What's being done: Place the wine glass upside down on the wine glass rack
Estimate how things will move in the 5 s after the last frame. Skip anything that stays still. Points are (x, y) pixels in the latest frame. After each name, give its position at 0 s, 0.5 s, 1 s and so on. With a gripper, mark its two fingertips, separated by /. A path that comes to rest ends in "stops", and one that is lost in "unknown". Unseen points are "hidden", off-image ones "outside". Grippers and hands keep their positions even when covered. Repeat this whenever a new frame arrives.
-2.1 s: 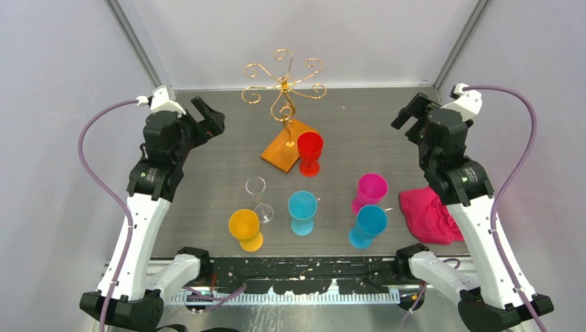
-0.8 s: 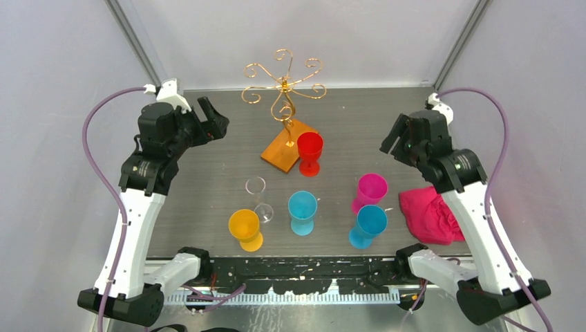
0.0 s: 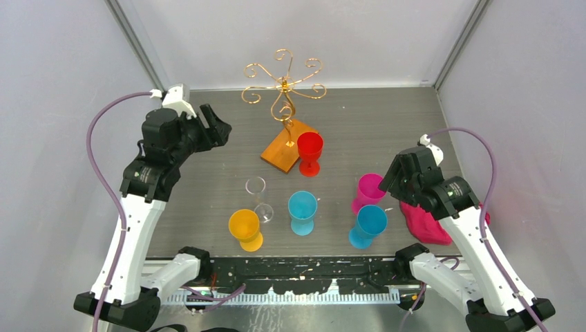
pink wine glass: (369, 193) (369, 193) (369, 193) (369, 193) (367, 193) (366, 192) (368, 183) (371, 173) (379, 151) (390, 128) (386, 103)
robot's left gripper: (210, 130)/(230, 126) (211, 133)/(231, 129) (213, 135)/(232, 132) (213, 137)/(233, 133) (213, 138)/(232, 134) (212, 139)/(231, 135) (208, 141)/(227, 137) (200, 135)/(222, 131) (212, 133)/(234, 130) (234, 129)/(248, 122) (257, 113)/(261, 99)
robot's right gripper: (381, 185)/(399, 194) (378, 189)/(395, 198) (375, 188)/(391, 196) (375, 188)/(386, 193) (378, 192)/(384, 195) (384, 194)/(385, 195) (385, 193)/(386, 194) (389, 177)/(390, 177) (398, 156)/(399, 156) (410, 132)/(411, 133) (417, 101)/(418, 102)

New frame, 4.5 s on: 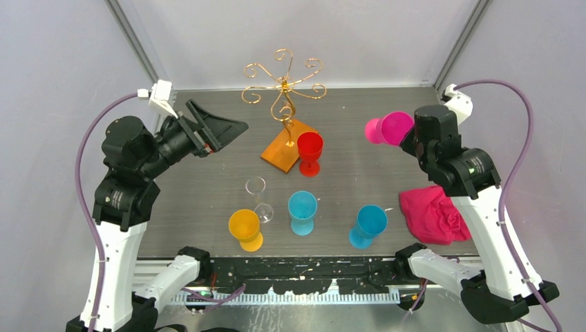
pink wine glass: (390, 128) (386, 103) (382, 78) (377, 64) (366, 62) (351, 68) (350, 69) (349, 70) (352, 71) (348, 72) (341, 65)
robot's left gripper: (232, 130)/(247, 123) (255, 115)/(260, 101) (291, 108)/(290, 89) (318, 103)/(316, 80) (344, 101)/(344, 75) (356, 96)/(356, 70) (367, 98)/(367, 72) (368, 96)/(369, 72) (368, 98)/(370, 77) (364, 100)/(370, 82) (355, 94)/(363, 79)
robot's right gripper: (409, 135)/(410, 135) (417, 104)/(418, 105) (401, 86)/(403, 86) (405, 69)/(406, 69) (392, 69)/(394, 69) (372, 75)/(374, 75) (372, 78)/(373, 78) (372, 79)/(374, 78) (370, 82)/(378, 81) (367, 85)/(385, 82) (368, 94)/(393, 90)

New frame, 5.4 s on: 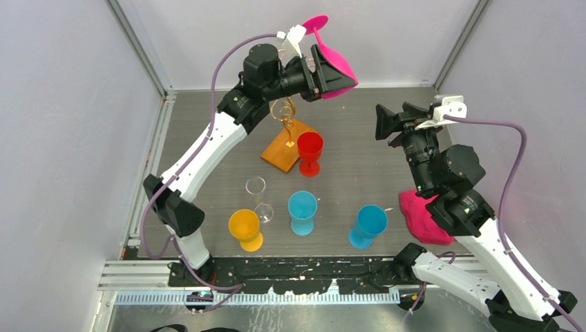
pink wine glass: (331, 61) (335, 83) (333, 101) (328, 105) (328, 111) (330, 115) (332, 118) (335, 119) (337, 120) stops
robot's left gripper: (341, 90)/(354, 82) (337, 104)/(357, 111) (327, 121)/(347, 134) (325, 119)/(344, 134) (324, 123)/(342, 140) (323, 124)/(340, 142) (326, 124)/(343, 141) (328, 127)/(344, 144) (331, 128)/(347, 146) stops
robot's right gripper: (379, 104)/(404, 102) (400, 74)/(419, 82) (383, 62)/(395, 72) (360, 29)/(368, 42) (355, 55)/(357, 69) (357, 70)/(357, 84) (354, 84)/(353, 97) (357, 85)/(355, 98) (354, 90)/(354, 101) (351, 94)/(350, 101) (349, 100)/(349, 100)

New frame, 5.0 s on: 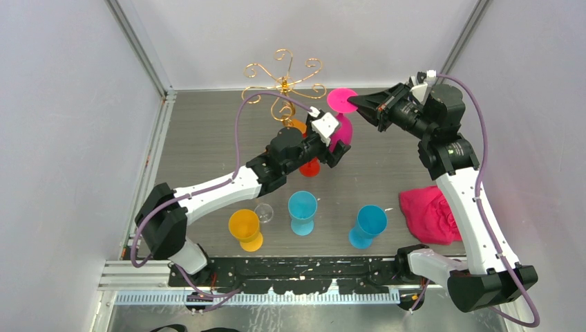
pink wine glass: (341, 121) (339, 120) (338, 120) (337, 119) (338, 121) (340, 118) (343, 110) (343, 96) (339, 79) (335, 67) (322, 58)
robot's left gripper: (334, 128)/(350, 146) (326, 125)/(349, 144) (321, 125)/(346, 143) (318, 126)/(344, 143) (309, 119)/(336, 135) (304, 116)/(332, 132) (294, 115)/(323, 131) (263, 109)/(297, 121) (251, 108)/(286, 117) (249, 110)/(284, 119) (245, 111)/(280, 119)
robot's right gripper: (349, 100)/(349, 100) (349, 100)/(349, 101) (351, 100)/(351, 100) (351, 100)/(351, 100) (350, 99)/(350, 99) (351, 97)/(351, 97) (354, 89)/(354, 89) (352, 73)/(352, 73) (347, 56)/(347, 56) (341, 46)/(341, 46) (326, 36)/(326, 36)

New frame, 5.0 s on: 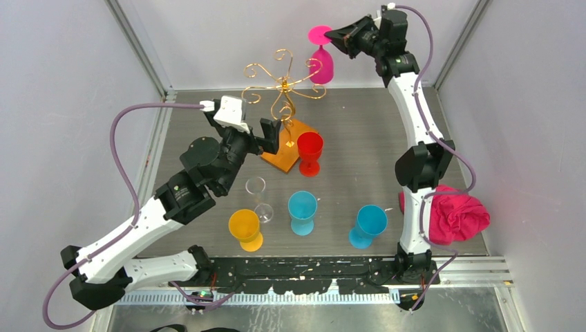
pink wine glass: (320, 57) (307, 68) (306, 72) (302, 79) (306, 82) (309, 82) (313, 80) (318, 78) stops
robot's right gripper: (325, 36)/(325, 36) (310, 46)/(310, 47) (306, 53)/(306, 53) (302, 59)/(302, 59) (306, 62)/(306, 62) (308, 63)/(308, 63) (315, 63)/(315, 64) (322, 61)/(323, 61) (323, 55)/(323, 56) stops

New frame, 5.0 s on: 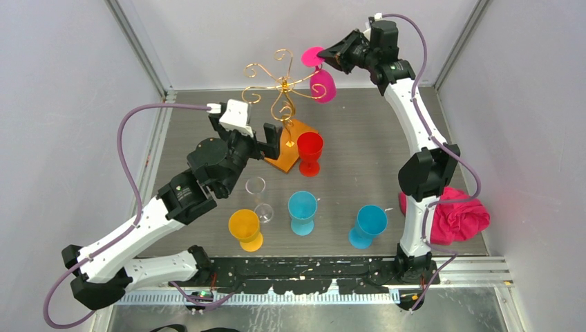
robot's left gripper: (246, 118)/(281, 127) (246, 118)/(280, 126) (245, 118)/(279, 126) (244, 119)/(278, 127) (243, 127)/(277, 136) (242, 133)/(275, 143) (242, 136)/(275, 146) (241, 137)/(273, 148) stops
robot's right gripper: (319, 55)/(320, 57) (319, 56)/(322, 61) (319, 55)/(324, 62) (323, 56)/(329, 64) (339, 55)/(346, 64) (350, 100)/(361, 107) (330, 137)/(342, 140) (321, 143)/(333, 145) (318, 144)/(329, 147) (319, 145)/(326, 147) (326, 148)/(328, 149)

